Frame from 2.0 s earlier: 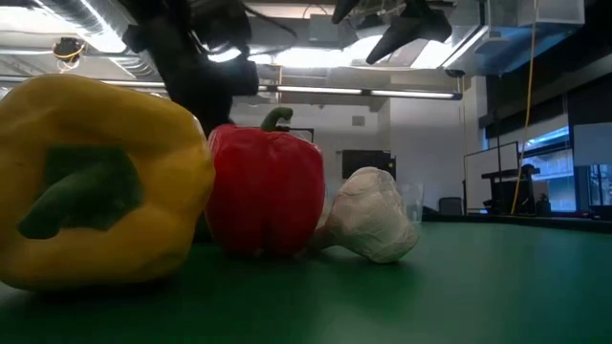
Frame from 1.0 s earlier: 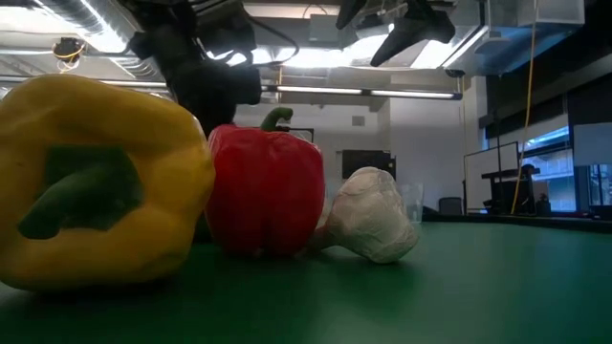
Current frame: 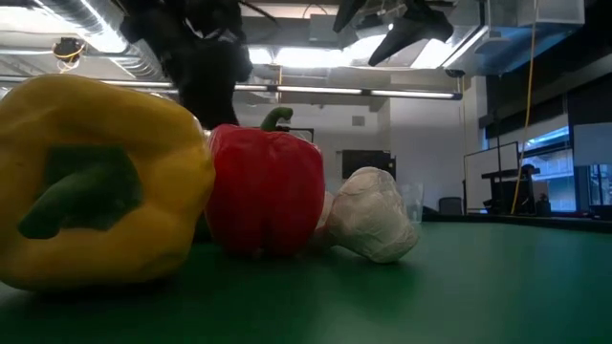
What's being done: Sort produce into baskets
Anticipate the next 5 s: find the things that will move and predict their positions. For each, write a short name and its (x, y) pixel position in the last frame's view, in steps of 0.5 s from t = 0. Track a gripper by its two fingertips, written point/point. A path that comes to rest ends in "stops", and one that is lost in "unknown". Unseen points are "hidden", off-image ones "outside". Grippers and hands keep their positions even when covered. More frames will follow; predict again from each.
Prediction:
robot's left gripper: (241, 142)/(242, 141) (245, 126)/(241, 111) (244, 190)/(254, 174) (221, 167)/(232, 149) (190, 139)/(190, 117) (181, 161)/(181, 143) (194, 193)/(195, 181) (223, 158)/(222, 148) (244, 136)/(244, 131) (260, 118)/(261, 115) (246, 131)/(247, 129)
robot's right gripper: (335, 34)/(369, 65) (338, 40)/(374, 69) (334, 51)/(373, 78) (300, 66)/(327, 96) (281, 148)/(302, 163) (261, 191)/(282, 204) (237, 189)/(260, 203) (239, 190)/(261, 204) (241, 167)/(263, 181) (252, 137)/(273, 150) (238, 144)/(260, 155)

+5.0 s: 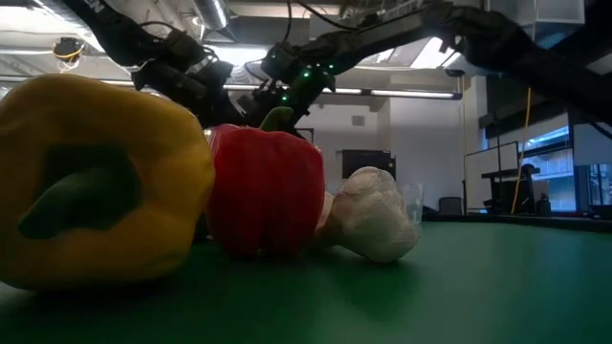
red bell pepper: (265, 189) (265, 189) (265, 189) (265, 189) (265, 189) (265, 189) (265, 189) (265, 189) (265, 189) (258, 187) (250, 185)
yellow bell pepper with green stem: (94, 183) (94, 183) (94, 183) (94, 183) (94, 183) (94, 183) (94, 183) (94, 183) (94, 183) (72, 180) (45, 177)
robot's left gripper: (246, 131)/(247, 129) (241, 148)/(242, 146) (237, 152)/(239, 150) (236, 132)/(237, 129) (206, 57)/(206, 54) (187, 53)/(187, 50) (163, 19)/(162, 15) (137, 26)/(136, 21) stops
robot's right gripper: (238, 144)/(260, 155) (251, 155)/(273, 165) (256, 159)/(278, 167) (270, 111)/(285, 125) (310, 21)/(298, 63) outside/(284, 54) (259, 40)/(296, 95) (244, 99)/(293, 131) (249, 102)/(282, 125) (257, 123)/(286, 141) (275, 141)/(291, 149)

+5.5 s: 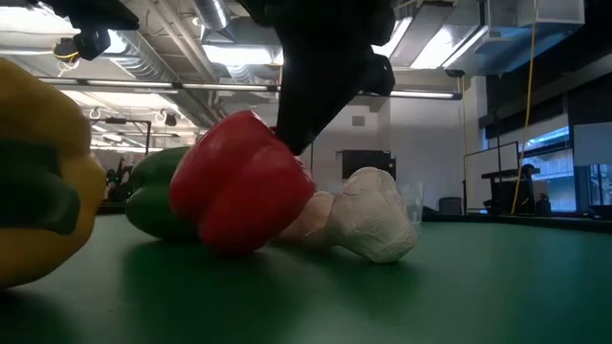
red bell pepper: (243, 183) (233, 138) (231, 112) (257, 136) (260, 160) (262, 171) (254, 181) (247, 191) stops
robot's left gripper: (137, 27)/(136, 23) (137, 28)/(136, 23) (139, 33)/(139, 29) (142, 39)/(142, 35) (149, 35)/(149, 32) (149, 42)/(150, 39) (149, 44)/(150, 41) (149, 44)/(150, 42) (149, 45)/(149, 42) (148, 45)/(149, 43) (144, 51)/(145, 49)
robot's right gripper: (285, 148)/(286, 149) (269, 77)/(270, 78) (248, 89)/(248, 89) (272, 125)/(272, 125) (274, 149)/(274, 149) (274, 159)/(274, 159) (268, 154)/(269, 154) (267, 153)/(273, 156) (237, 91)/(240, 104) (248, 86)/(259, 105) (234, 131)/(257, 151)

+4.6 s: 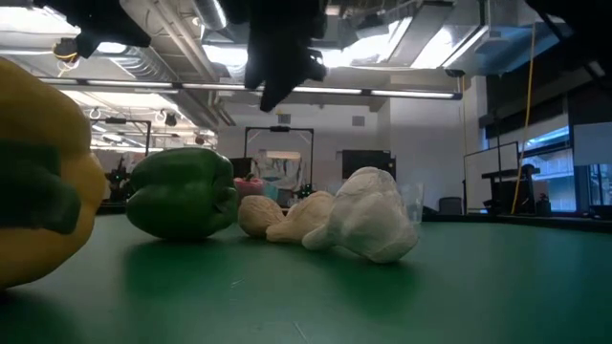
robot's left gripper: (148, 45)/(149, 43) (144, 51)/(145, 49) (144, 51)/(145, 49) (144, 51)/(145, 49) (122, 54)/(121, 51) (114, 109)/(114, 109) (130, 125)/(130, 125) (144, 106)/(144, 106) (163, 144)/(163, 144) (143, 174)/(143, 174) (115, 209)/(115, 209)
robot's right gripper: (250, 89)/(265, 110) (232, 159)/(258, 174) (209, 185)/(238, 199) (213, 191)/(238, 202) (220, 194)/(233, 199) (223, 195)/(236, 199) (230, 197)/(242, 201) (234, 191)/(246, 197) (240, 193)/(251, 197) (240, 193)/(252, 197) (235, 177)/(247, 183)

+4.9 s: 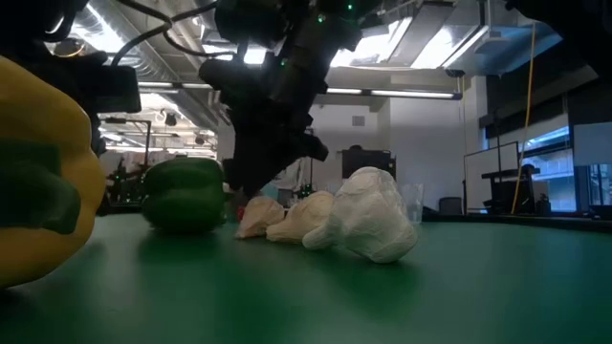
green bell pepper: (184, 195) (182, 195) (189, 196) (193, 196) (190, 196) (192, 196) (188, 195) (206, 167) (227, 158) (248, 148) (259, 162)
robot's left gripper: (112, 211)/(112, 211) (138, 202)/(138, 202) (161, 195)/(161, 195) (161, 196)/(161, 196) (161, 196)/(161, 196) (161, 197)/(161, 197) (145, 184)/(145, 184) (138, 138)/(138, 138) (139, 131)/(139, 131) (153, 135)/(153, 135) (161, 140)/(161, 140)
robot's right gripper: (234, 186)/(246, 191) (250, 168)/(257, 175) (246, 170)/(262, 181) (232, 189)/(247, 199) (225, 205)/(237, 211) (231, 207)/(232, 208) (233, 202)/(233, 202) (242, 165)/(242, 165) (276, 145)/(276, 145) (276, 141)/(276, 141) (274, 157)/(274, 157)

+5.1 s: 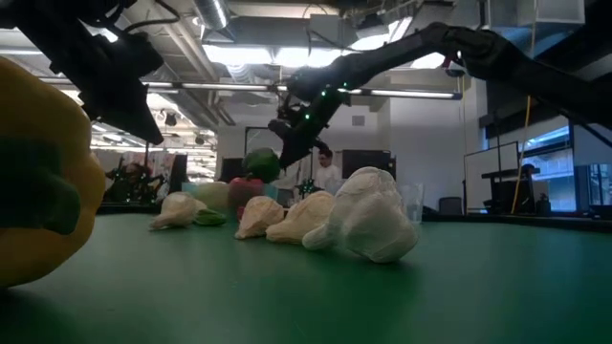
robot's left gripper: (162, 141)/(162, 141) (163, 142)/(163, 142) (163, 143)/(163, 143) (163, 143)/(163, 143) (162, 130)/(162, 130) (150, 98)/(150, 98) outside outside outside outside outside
robot's right gripper: (278, 164)/(278, 164) (281, 174)/(282, 175) (276, 173)/(282, 176) (279, 165)/(288, 170) (271, 66)/(275, 87) outside/(265, 24) outside/(239, 3) outside/(202, 64) (28, 59)/(155, 156) outside/(129, 202) outside/(129, 217)

